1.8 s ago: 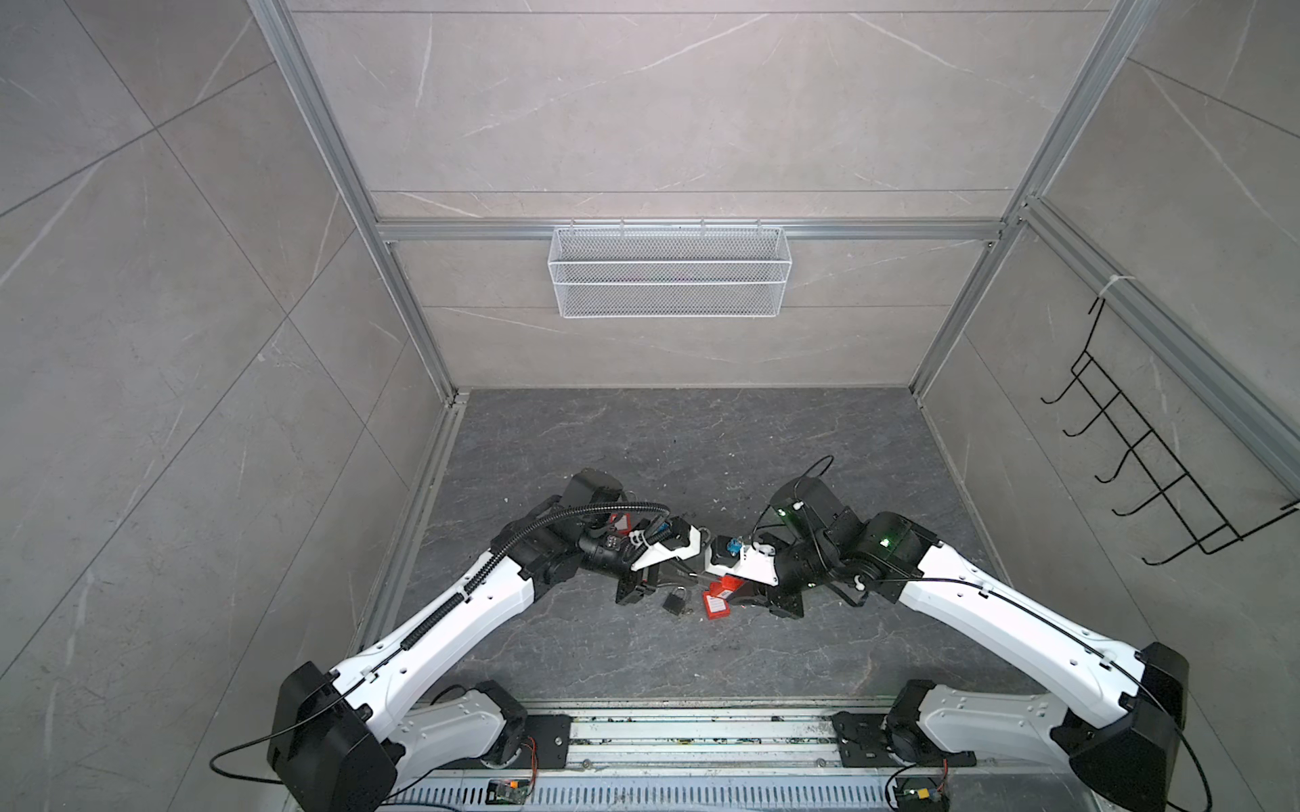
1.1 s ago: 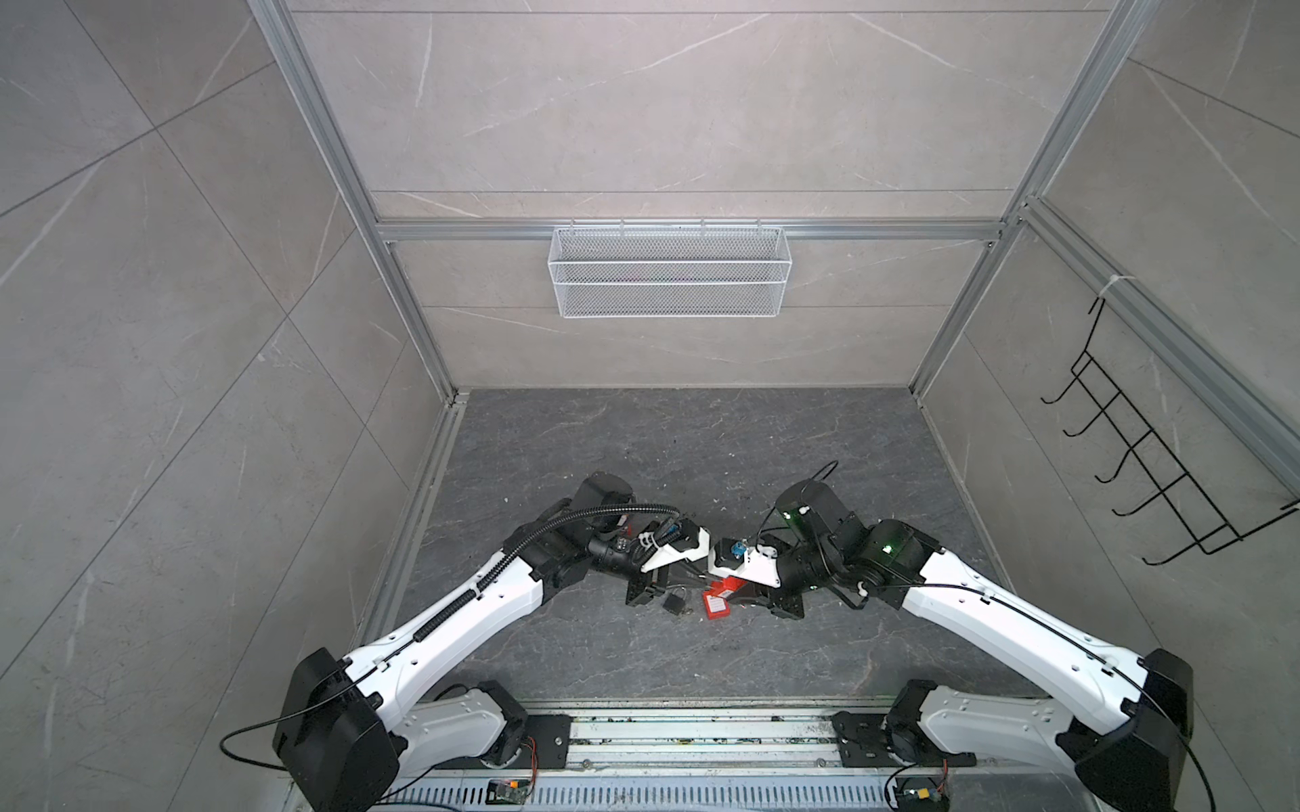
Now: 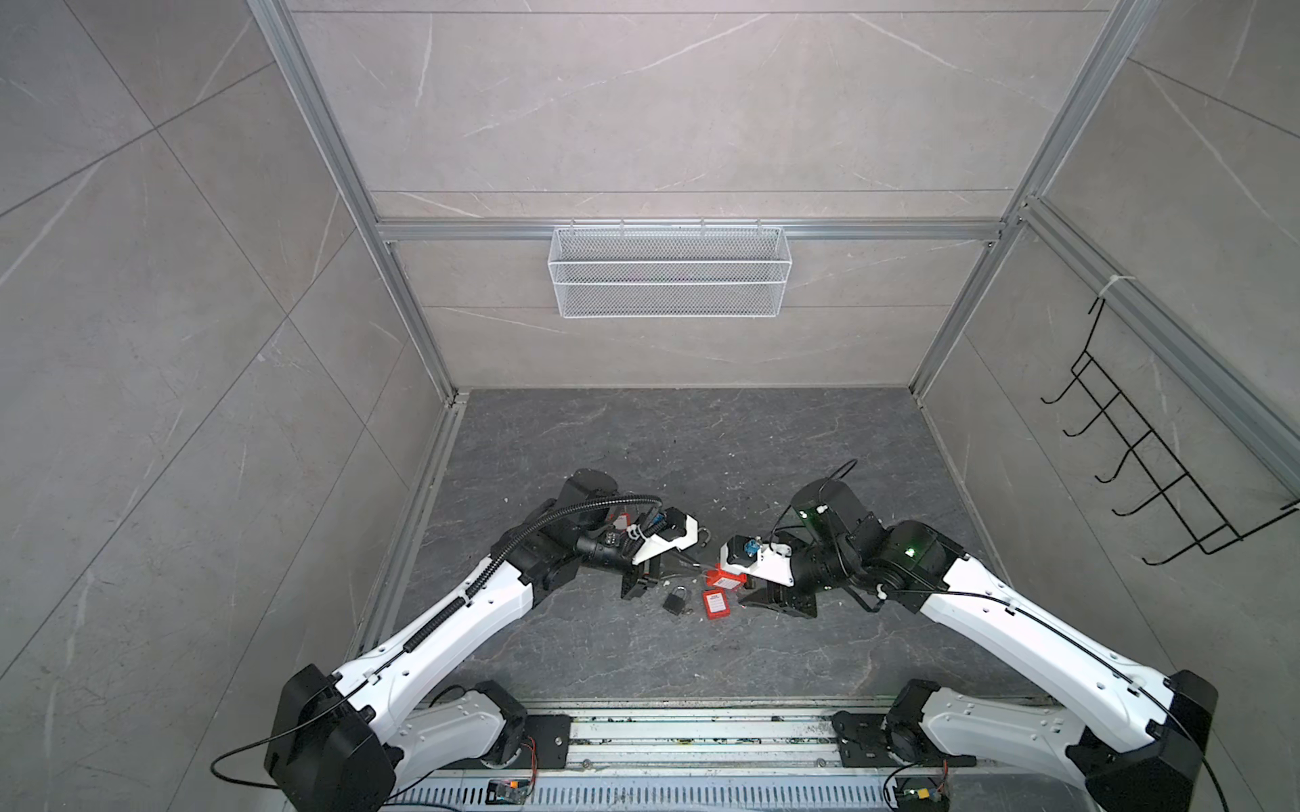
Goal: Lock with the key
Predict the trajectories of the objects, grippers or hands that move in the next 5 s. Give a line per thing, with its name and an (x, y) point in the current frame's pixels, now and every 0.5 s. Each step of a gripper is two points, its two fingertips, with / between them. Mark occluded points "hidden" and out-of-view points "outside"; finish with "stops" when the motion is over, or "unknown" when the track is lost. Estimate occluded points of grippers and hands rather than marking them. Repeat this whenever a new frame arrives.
red padlock: (723, 577) (725, 576) (727, 578) (730, 580) (732, 586) (735, 587) (737, 585) (737, 585) (725, 578) (725, 571) (753, 582)
left gripper: (695, 566)/(693, 574) (695, 564)/(692, 572) (695, 566)/(693, 574) (697, 568)/(695, 576) (701, 574)/(699, 582) (706, 575)/(704, 583) (707, 573)/(705, 581) (708, 572)/(706, 581) (704, 567)/(700, 575) (709, 558)/(705, 566) (742, 567)/(737, 572)
right gripper: (741, 581)/(737, 601) (750, 575)/(750, 594) (747, 577)/(747, 593) (748, 581)/(748, 596) (750, 585)/(749, 601) (756, 585)/(754, 598) (759, 585)/(757, 595) (760, 585)/(758, 595) (769, 577)/(768, 587) (793, 554)/(791, 564) (830, 551)/(828, 561)

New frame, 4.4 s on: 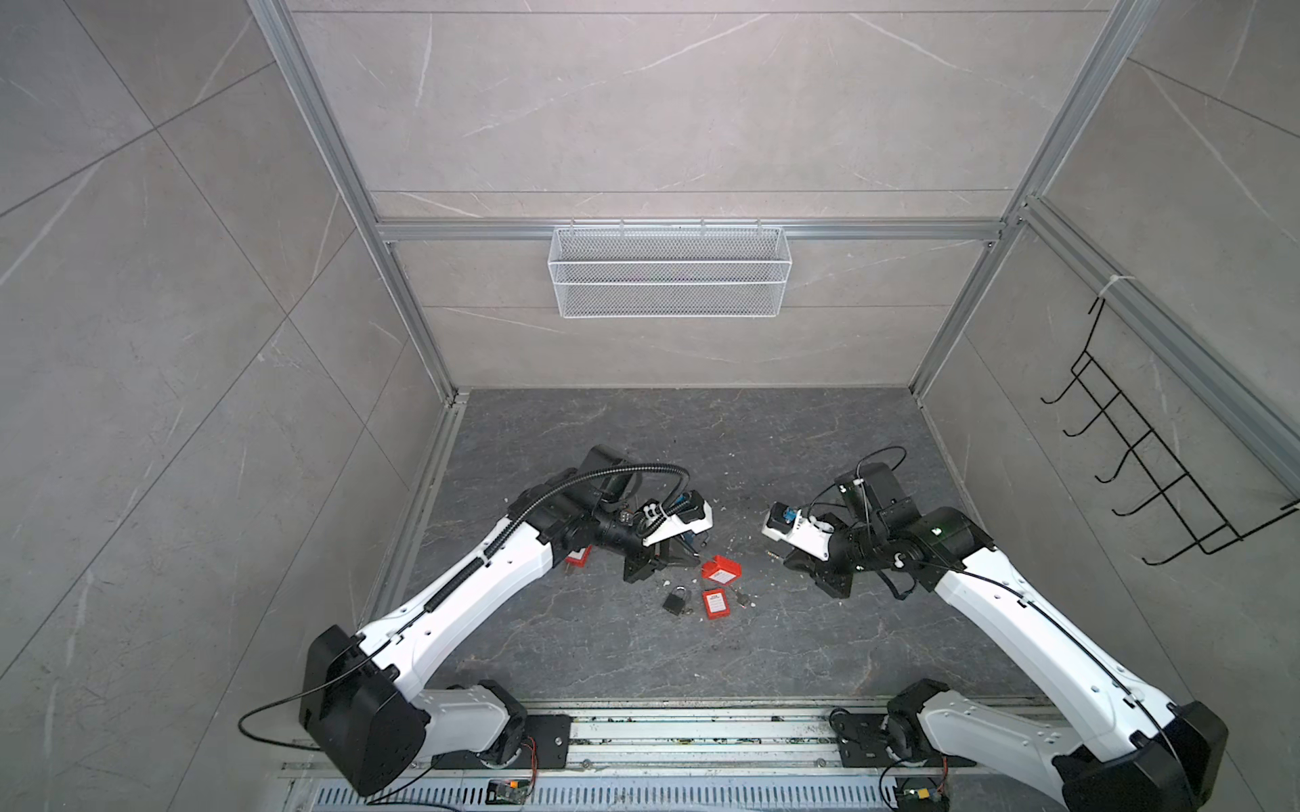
red padlock: (719, 568) (747, 580) (766, 595) stops
left gripper: (703, 556)/(699, 564) (736, 565)/(731, 571) (760, 577)/(752, 581) (766, 577)/(756, 581) (767, 573)/(754, 577) (757, 550)/(744, 554) (721, 538)/(711, 545) (685, 556)/(676, 564) (680, 559)/(671, 567) (673, 556)/(665, 564) (646, 534)/(636, 544)
right gripper: (786, 554)/(784, 564) (823, 552)/(821, 562) (846, 556)/(844, 566) (846, 561)/(844, 571) (844, 560)/(842, 570) (840, 540)/(838, 550) (811, 527)/(811, 539) (776, 546)/(780, 562) (772, 552)/(777, 571) (766, 547)/(769, 564) (729, 530)/(727, 544)

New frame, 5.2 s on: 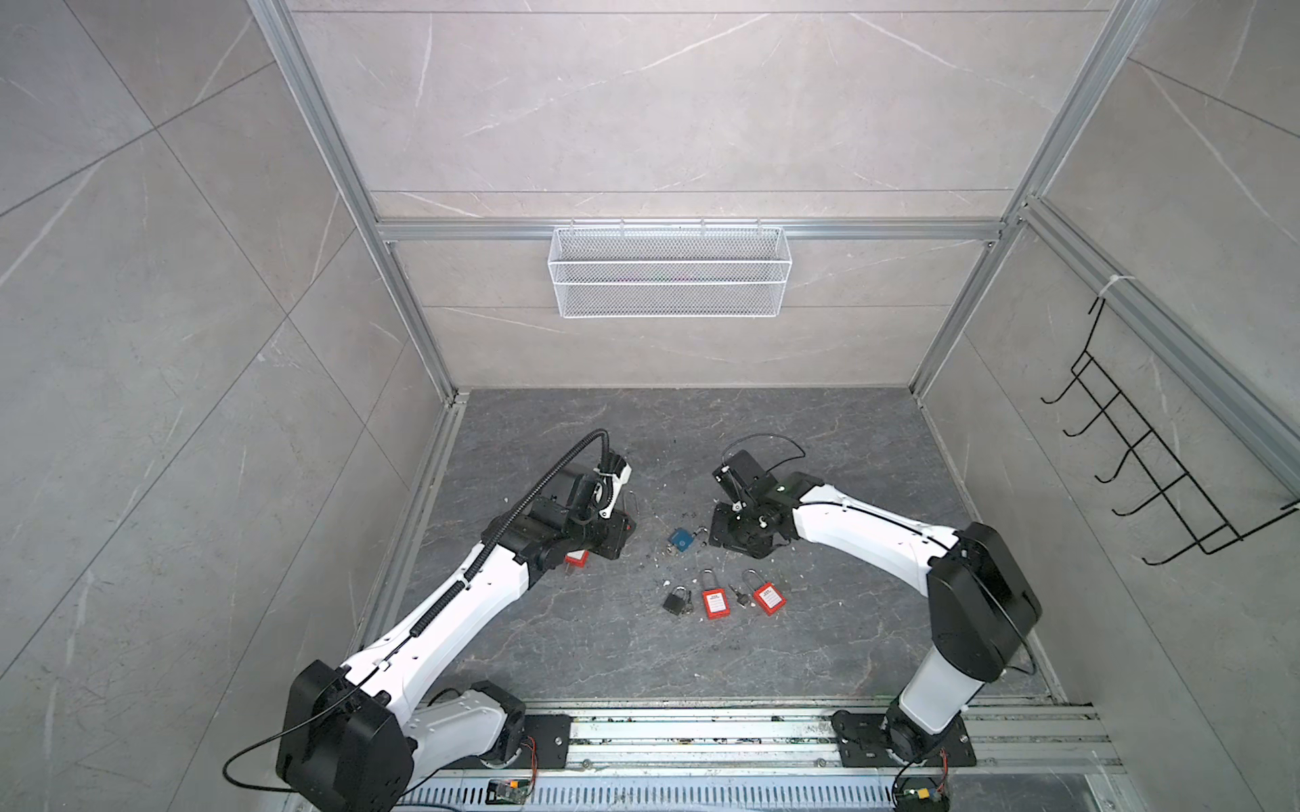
left gripper: (636, 526)/(626, 536) (626, 532)/(616, 545) (624, 538)/(613, 550) (624, 538)/(613, 550) (624, 538)/(613, 550) (624, 538)/(613, 550) (624, 538)/(613, 550) (624, 538)/(613, 550) (624, 538)/(613, 550) (641, 527)/(631, 539) (659, 533)/(653, 546)
right gripper: (715, 528)/(711, 542) (685, 524)/(687, 540) (669, 531)/(681, 544) (670, 536)/(689, 541) (672, 538)/(695, 538) (674, 539)/(695, 539) (676, 541)/(696, 541) (678, 544)/(697, 544) (678, 546)/(695, 546) (693, 522)/(701, 531) (706, 531)/(712, 544)

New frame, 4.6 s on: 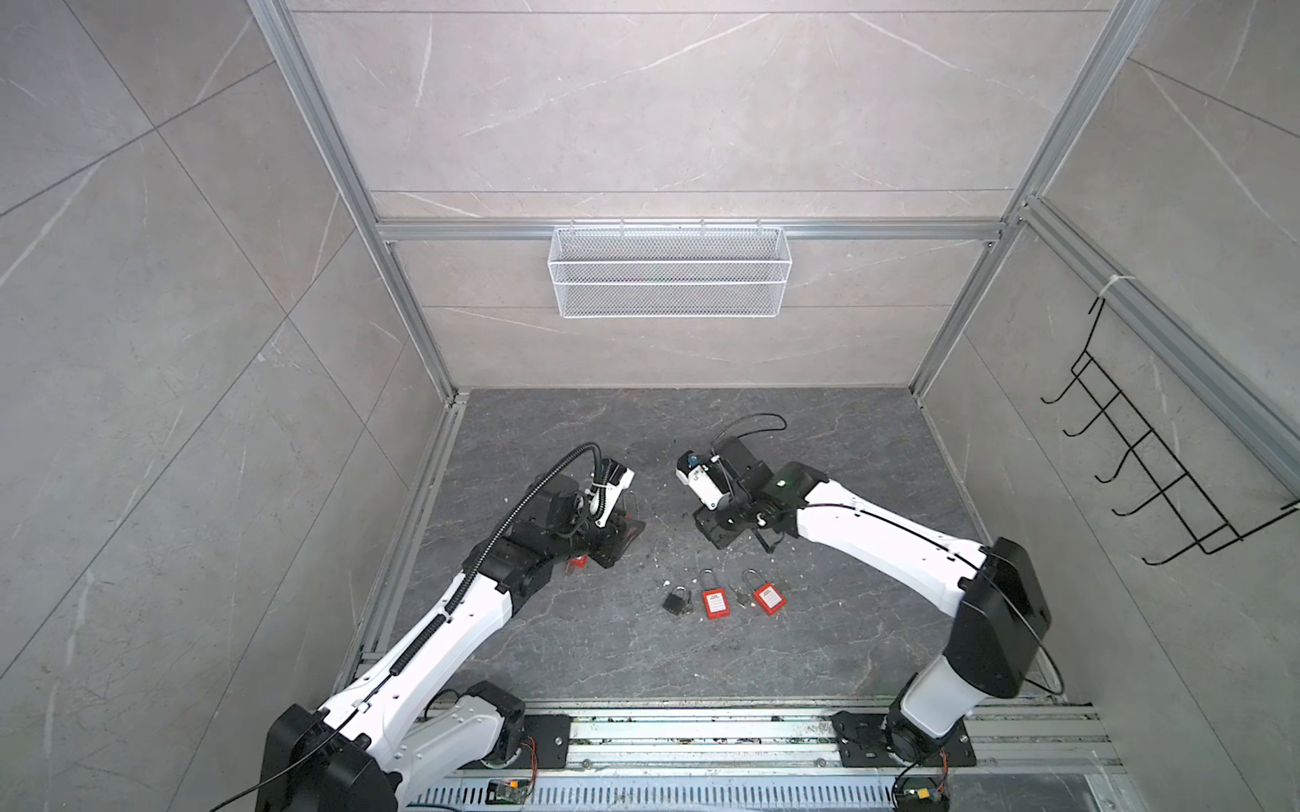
left gripper: (646, 524)/(636, 536) (663, 535)/(657, 548) (679, 546)/(678, 560) (692, 548)/(692, 562) (696, 549)/(696, 564) (696, 560)/(694, 574) stops
right gripper: (697, 516)/(703, 528) (709, 535)/(714, 548) (721, 554)/(725, 568) (723, 564)/(726, 579) (724, 572)/(726, 586) (724, 574)/(726, 589) (723, 574)/(725, 589) (723, 574)/(725, 589) (726, 569)/(726, 585) stops

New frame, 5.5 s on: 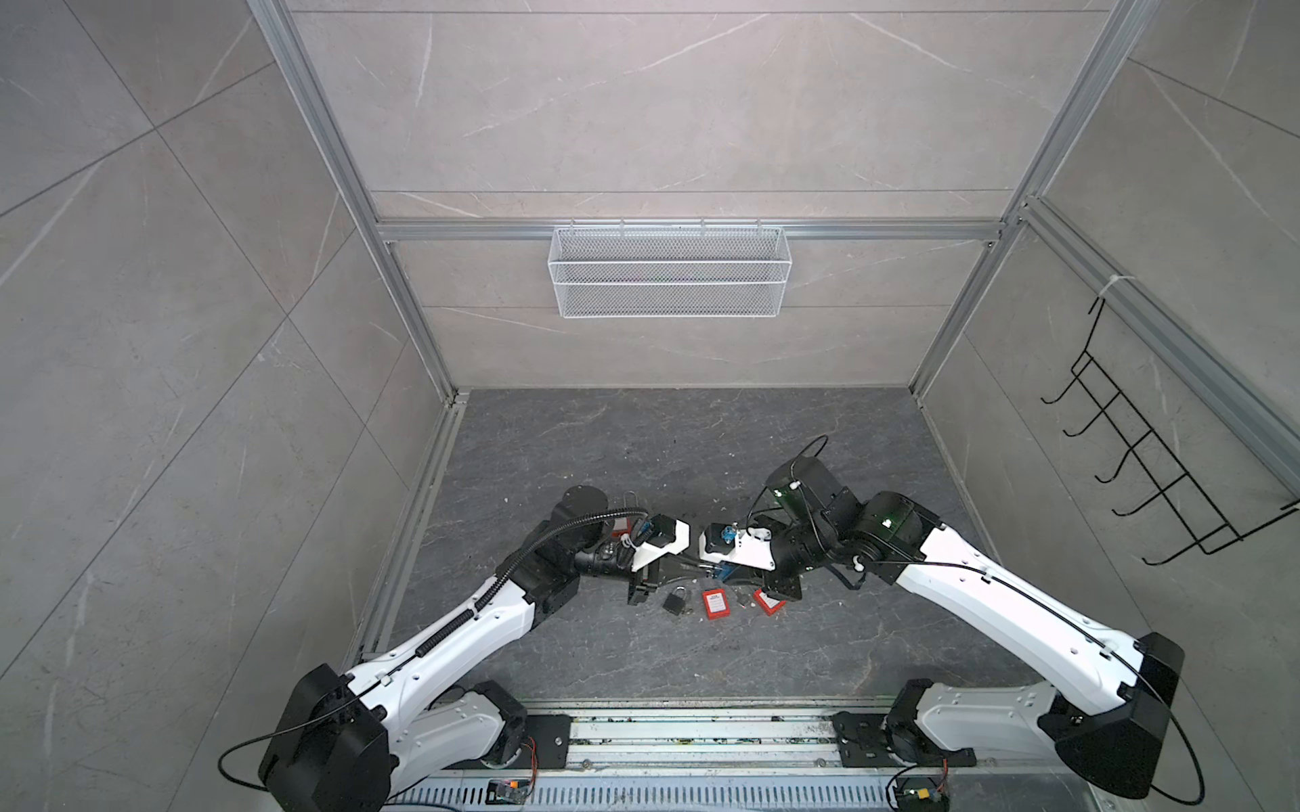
right gripper: (723, 564)/(723, 581) (728, 569)/(729, 585) (733, 574)/(735, 591) (731, 572)/(733, 589) (733, 570)/(735, 587) (732, 568)/(733, 585) (733, 566)/(733, 582) (737, 563)/(736, 575) (749, 561)/(746, 570) (742, 566)/(741, 577) (737, 565)/(737, 577)

